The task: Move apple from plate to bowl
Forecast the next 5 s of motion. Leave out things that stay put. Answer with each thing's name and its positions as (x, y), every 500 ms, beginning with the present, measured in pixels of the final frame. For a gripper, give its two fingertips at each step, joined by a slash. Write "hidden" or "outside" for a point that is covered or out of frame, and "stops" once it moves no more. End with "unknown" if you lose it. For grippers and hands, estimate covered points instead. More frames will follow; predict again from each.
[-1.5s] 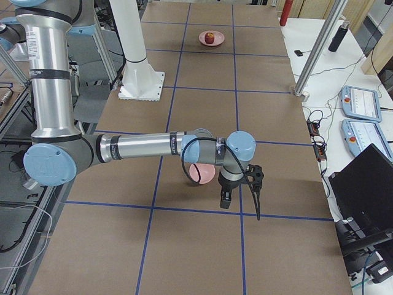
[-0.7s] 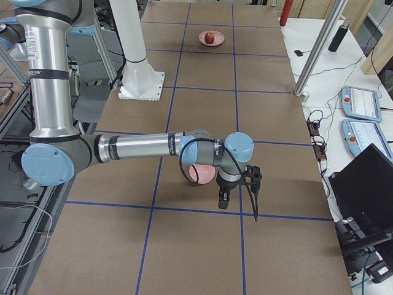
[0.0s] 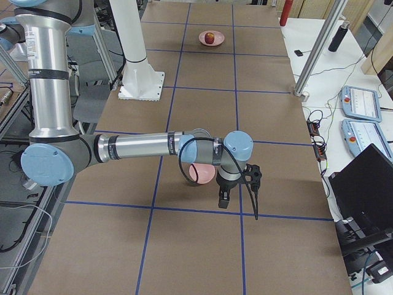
pink bowl: (202, 173) (202, 173) (202, 173) (202, 173) hidden hidden hidden (201, 152) hidden hidden hidden
robot's left gripper: outside/(215, 2) outside/(214, 2) outside/(214, 3) outside/(214, 3) outside/(214, 3) outside/(214, 3) outside/(214, 3) outside/(216, 2) (219, 4)/(219, 9) (214, 20)/(215, 25) (211, 28)/(212, 34)
robot's right gripper: (222, 183)/(221, 204) (227, 179)/(227, 201) (227, 168)/(229, 188) (210, 167)/(214, 185) (200, 170)/(205, 187) (196, 175)/(200, 192) (197, 182)/(198, 186) (203, 166)/(203, 167) (220, 141)/(220, 141) (228, 124)/(228, 125) (233, 105)/(233, 106)

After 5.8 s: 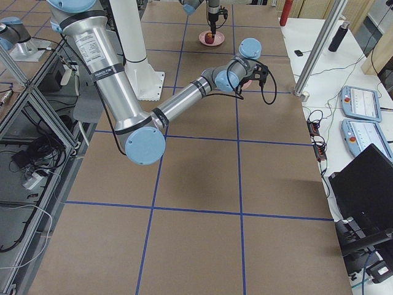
red apple: (209, 38) (209, 38) (209, 38) (209, 38) (210, 33) (212, 28) (213, 25) (213, 25) (214, 26) (216, 31) (219, 36)
pink bowl: (243, 81) (240, 78) (238, 77) (237, 75) (235, 77) (233, 80) (231, 82) (229, 84) stops
robot's left gripper: (211, 32)/(212, 38) (210, 33)/(211, 39) (209, 34)/(210, 41) (208, 35)/(209, 41) (208, 27)/(209, 33) (212, 22)/(213, 28) (213, 22)/(214, 27) (213, 22)/(214, 27) (213, 23)/(214, 28) (214, 23)/(215, 29) (219, 29)/(221, 34)
robot's right gripper: (237, 89)/(237, 90) (236, 86)/(236, 87) (233, 85)/(233, 85) (232, 83)/(232, 83) (230, 84)/(230, 85) (230, 86)/(230, 87) (230, 90)/(230, 90) (229, 91)/(229, 91) (227, 90)/(227, 91) (227, 89)/(227, 91) (235, 77)/(234, 88)

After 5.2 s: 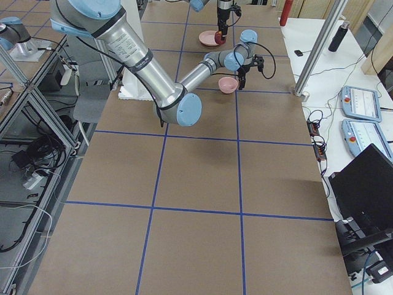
red apple: (220, 37) (223, 53) (225, 69) (226, 76) (226, 81) (227, 82) stops
robot's left gripper: (219, 35)/(222, 40) (218, 50)/(222, 55) (224, 66)/(229, 72) (225, 73)/(230, 79) (225, 77)/(229, 83) (225, 79)/(230, 85) (228, 77)/(233, 84) (232, 59)/(235, 65) (243, 24)/(245, 30) outside/(243, 4) outside/(232, 0)
robot's right gripper: (239, 77)/(240, 89) (246, 93)/(252, 104) (249, 113)/(254, 126) (251, 126)/(256, 138) (255, 129)/(259, 143) (255, 132)/(258, 148) (252, 137)/(254, 153) (241, 149)/(243, 166) (231, 161)/(231, 179) (223, 174)/(222, 194) (221, 179)/(219, 200)

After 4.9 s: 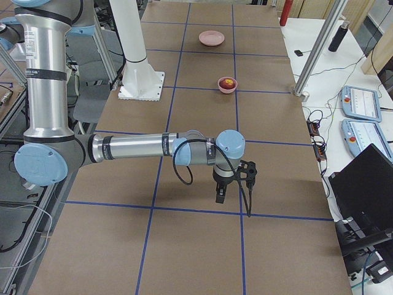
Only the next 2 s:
robot's left gripper: outside/(234, 0) outside outside stops

